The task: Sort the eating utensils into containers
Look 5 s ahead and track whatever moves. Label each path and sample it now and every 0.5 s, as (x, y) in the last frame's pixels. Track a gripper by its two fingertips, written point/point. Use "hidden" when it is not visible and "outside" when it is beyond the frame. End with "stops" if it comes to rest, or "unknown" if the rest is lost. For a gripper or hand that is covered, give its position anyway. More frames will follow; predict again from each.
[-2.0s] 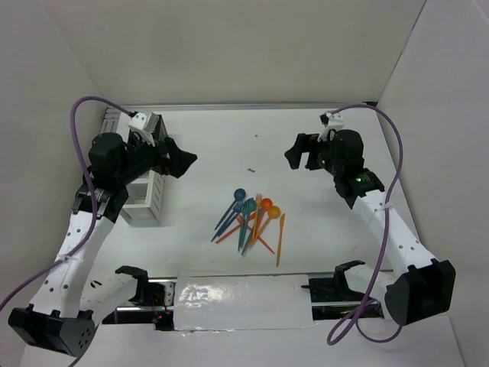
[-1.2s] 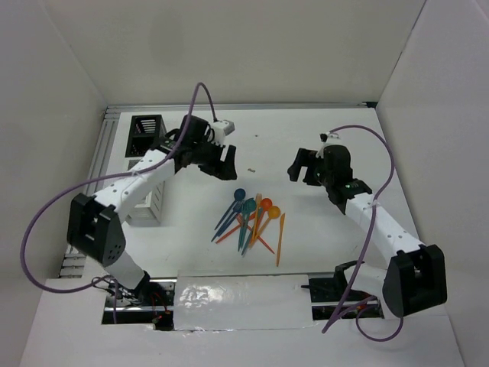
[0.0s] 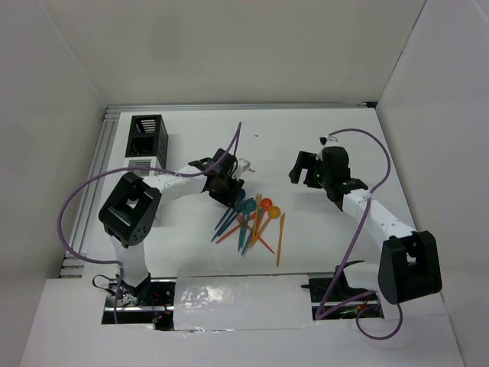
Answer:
dark blue spoon: (230, 209) (227, 205) (223, 193) (194, 157) (161, 128) (139, 111) (139, 121) hidden (138, 122) stops
robot's left gripper: (225, 201)/(233, 206) (230, 200)/(232, 201) (227, 192)/(228, 192) (171, 92)/(173, 92) (131, 95)/(132, 95) (139, 105)/(141, 105) (127, 99)/(146, 99) (210, 112)/(225, 124) (221, 195)/(232, 201) (222, 209)/(231, 214) (227, 212)/(230, 213)
robot's right gripper: (290, 174)/(313, 178) (291, 176)/(314, 180) (292, 175)/(315, 179) (290, 173)/(312, 176) (287, 167)/(309, 171) (285, 165)/(306, 170) (284, 163)/(306, 167) (288, 160)/(310, 164) (291, 165)/(314, 169) stops

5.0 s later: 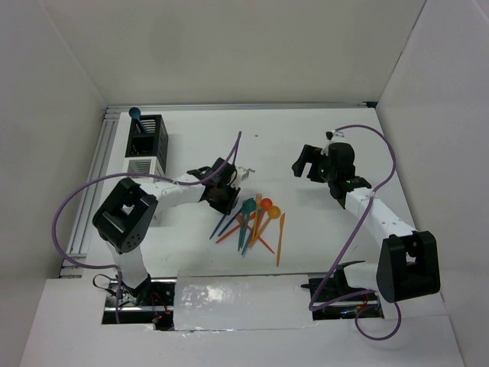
dark blue fork: (224, 218) (220, 211) (167, 101) (135, 104) (138, 107) (139, 119) stops
robot's left gripper: (227, 212)/(230, 213) (224, 204)/(224, 204) (164, 93)/(164, 93) (134, 95)/(135, 95) (137, 99)/(141, 99) (121, 83)/(139, 85) (201, 125)/(214, 136) (222, 198)/(232, 205) (225, 211)/(234, 219) (225, 215)/(232, 221) (230, 218)/(232, 220)
robot's right gripper: (293, 166)/(316, 170) (294, 167)/(317, 172) (292, 167)/(314, 172) (292, 160)/(314, 166) (292, 161)/(315, 167) (293, 158)/(315, 164) (292, 166)/(313, 172) (299, 166)/(321, 172) (300, 169)/(322, 176) stops

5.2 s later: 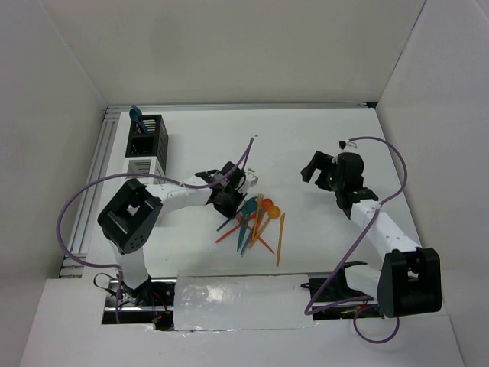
dark blue knife: (236, 213) (211, 178) (174, 111) (141, 90) (135, 95) (140, 109) hidden hidden (142, 118) stops
robot's left gripper: (232, 217)/(232, 217) (213, 185)/(213, 185) (174, 120)/(174, 120) (138, 97)/(138, 97) (139, 107)/(139, 107) (135, 111)/(148, 110) (135, 85)/(157, 89) (232, 183)/(243, 191) (238, 229)/(245, 231) (238, 230)/(245, 231) (244, 228)/(247, 229)
robot's right gripper: (302, 171)/(325, 178) (302, 171)/(325, 178) (299, 171)/(321, 179) (298, 167)/(320, 175) (298, 165)/(319, 173) (297, 164)/(318, 172) (299, 157)/(320, 165) (300, 165)/(321, 173) (302, 168)/(324, 176) stops

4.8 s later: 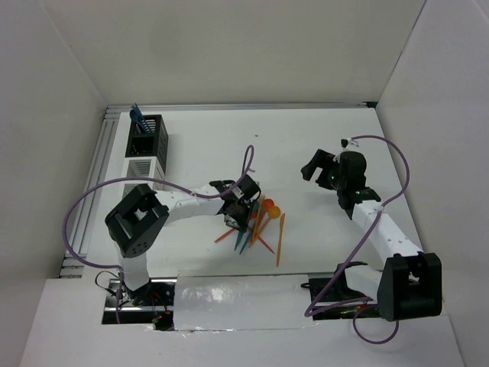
teal fork: (242, 226) (241, 222) (214, 173) (161, 132) (131, 118) (136, 133) (138, 140) stops
robot's left gripper: (240, 229)/(245, 230) (241, 226)/(242, 227) (216, 180)/(216, 180) (144, 126)/(145, 126) (132, 123)/(133, 123) (128, 132)/(140, 131) (122, 104)/(145, 111) (233, 175)/(245, 182) (248, 206)/(258, 208) (247, 209)/(254, 211) (249, 210)/(251, 210)

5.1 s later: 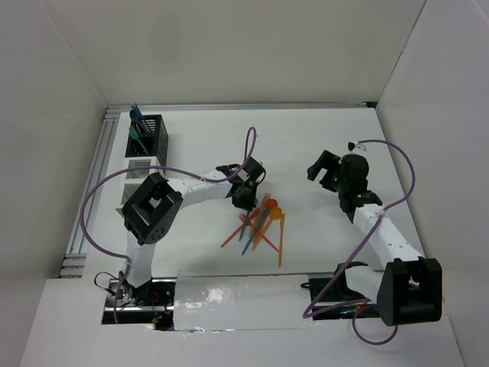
teal spoon: (247, 216) (199, 151) (133, 126) (133, 125) (151, 141) (154, 141) hidden (154, 141) stops
teal knife: (255, 231) (255, 231) (255, 231) (255, 231) (255, 231) (255, 231) (255, 231) (255, 231) (255, 231) (250, 223) (217, 192)
robot's left gripper: (249, 209)/(250, 209) (196, 129)/(197, 129) (126, 117)/(128, 117) (126, 116)/(127, 116) (115, 116)/(133, 115) (175, 99)/(192, 114) (256, 199)/(263, 206) (260, 209)/(267, 215) (263, 213)/(267, 216) (266, 213)/(266, 213) (240, 166)/(240, 166)
robot's right gripper: (309, 169)/(331, 179) (306, 172)/(328, 182) (302, 169)/(323, 179) (300, 164)/(320, 173) (299, 163)/(320, 171) (303, 159)/(324, 167) (309, 169)/(331, 179) (312, 169)/(334, 180) stops

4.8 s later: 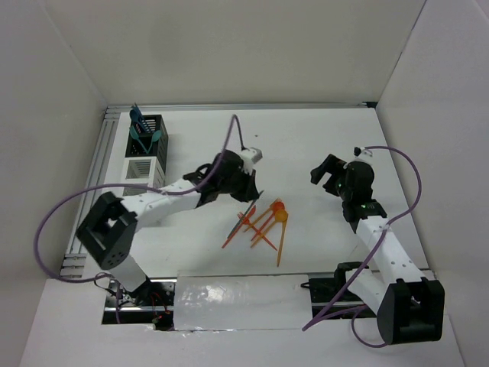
teal knife: (245, 214) (175, 159) (131, 125) (133, 129) (134, 137) (132, 141) stops
red-orange knife: (239, 226) (239, 226) (239, 226) (239, 226) (239, 226) (239, 226) (239, 226) (239, 226) (239, 226) (240, 224) (205, 147)
robot's left gripper: (258, 196)/(258, 196) (162, 121)/(162, 121) (123, 107)/(123, 107) (126, 107)/(126, 107) (123, 114)/(135, 113) (104, 80)/(127, 84) (226, 144)/(237, 155) (230, 207)/(240, 214) (237, 224)/(244, 229) (243, 222)/(243, 222) (207, 147)/(207, 147)
robot's right gripper: (313, 171)/(334, 181) (311, 172)/(332, 182) (307, 167)/(328, 178) (305, 162)/(326, 172) (305, 162)/(325, 172) (301, 156)/(321, 165) (309, 161)/(329, 172) (313, 168)/(333, 179) stops

